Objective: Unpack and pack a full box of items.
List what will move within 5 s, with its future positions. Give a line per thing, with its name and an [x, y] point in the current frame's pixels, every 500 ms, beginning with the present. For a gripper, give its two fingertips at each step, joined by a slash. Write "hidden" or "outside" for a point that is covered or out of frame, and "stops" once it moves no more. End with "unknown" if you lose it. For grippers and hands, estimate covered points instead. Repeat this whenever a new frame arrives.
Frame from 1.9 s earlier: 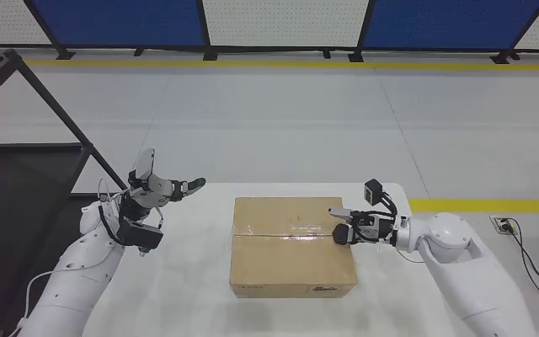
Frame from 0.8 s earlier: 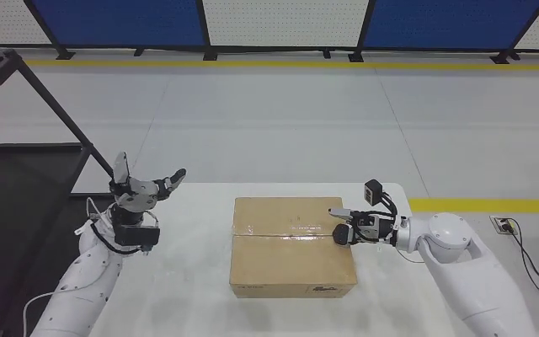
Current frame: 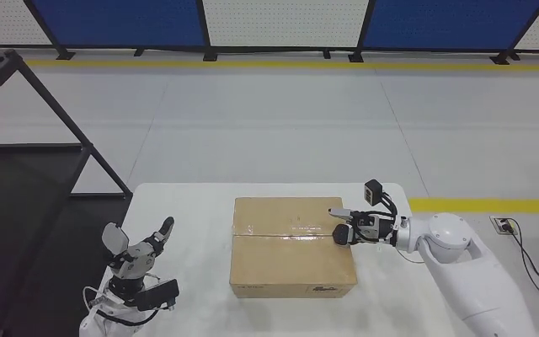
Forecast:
left gripper: [110, 224]/[172, 218] [118, 238]/[166, 228] [157, 265]/[188, 268] [177, 266]/[202, 278] [193, 254]/[217, 273] [196, 249]/[220, 269] [189, 249]/[215, 268] [175, 250]/[207, 269] [171, 249]/[208, 270] [169, 255]/[202, 275] [173, 265]/[194, 282]

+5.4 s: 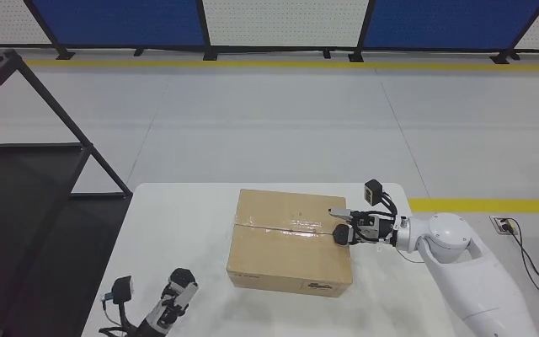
left gripper: [184, 273]/[196, 285] [194, 282]/[172, 269] [201, 274]/[178, 252] [207, 269]/[188, 241] [218, 270]/[203, 239] [219, 265]/[203, 233] [215, 270]/[197, 240] [221, 274]/[207, 243] [219, 258]/[203, 228] [206, 242]/[183, 217] [196, 226]/[166, 206]

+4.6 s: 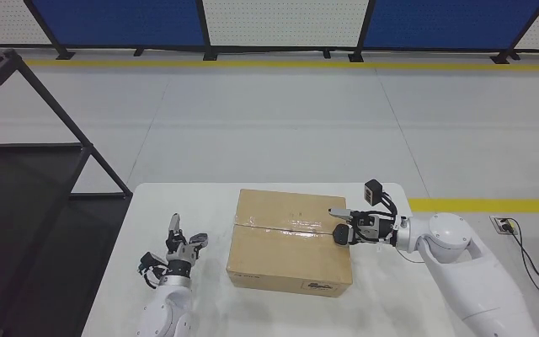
left gripper: [202, 238]/[177, 214] [194, 222]/[162, 203] [194, 210]/[159, 192] [200, 205]/[167, 187] [206, 201]/[175, 183] [212, 196]/[183, 178] [224, 194]/[197, 175] [236, 192]/[211, 173] [248, 192]/[226, 172] [259, 194]/[241, 173] [270, 197]/[256, 174]

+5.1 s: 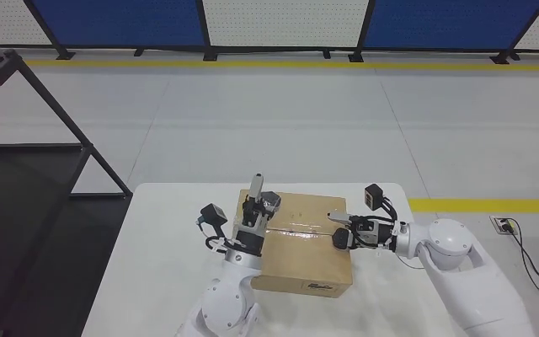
left gripper: [272, 197]/[259, 174] [283, 199]/[273, 176] [293, 200]/[286, 177] [302, 202]/[298, 179] [303, 204]/[302, 184] [304, 205]/[307, 185] [307, 197]/[313, 173] [308, 190]/[314, 164] [312, 185]/[320, 160] [314, 181]/[322, 157] [282, 192]/[273, 176]

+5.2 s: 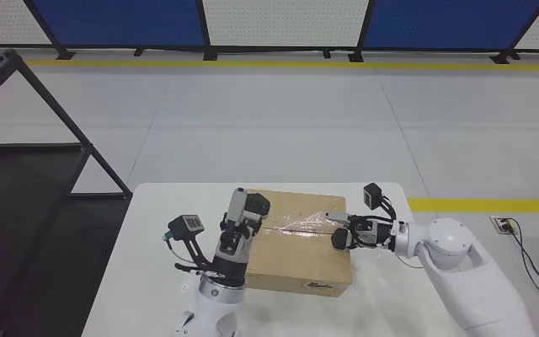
left gripper: [260, 200]/[241, 190] [239, 212]/[217, 195] [218, 224]/[194, 201] [197, 236]/[170, 207] [209, 230]/[190, 200] [222, 224]/[210, 194] [231, 221]/[224, 190] [237, 222]/[231, 192] [241, 223]/[236, 193] [240, 220]/[233, 191] [238, 218]/[229, 189]

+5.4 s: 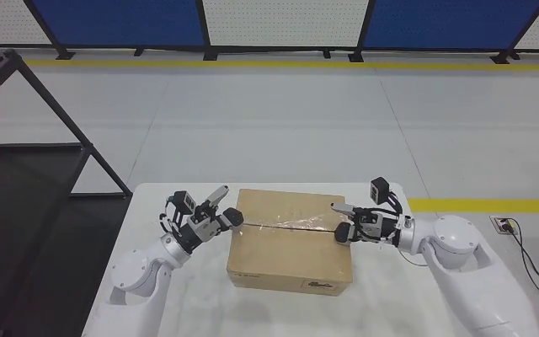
left gripper: [237, 216]/[227, 187] [242, 217]/[234, 190] [247, 217]/[242, 192] [247, 214]/[246, 204] [246, 217]/[247, 210] stops
right gripper: [338, 233]/[331, 206] [336, 233]/[330, 207] [335, 234]/[328, 209] [336, 235]/[329, 209] [336, 236]/[329, 211] [335, 237]/[328, 211] [336, 236]/[328, 211] [336, 236]/[328, 211] [342, 229]/[335, 207] [348, 223]/[341, 202] [351, 219]/[345, 199]

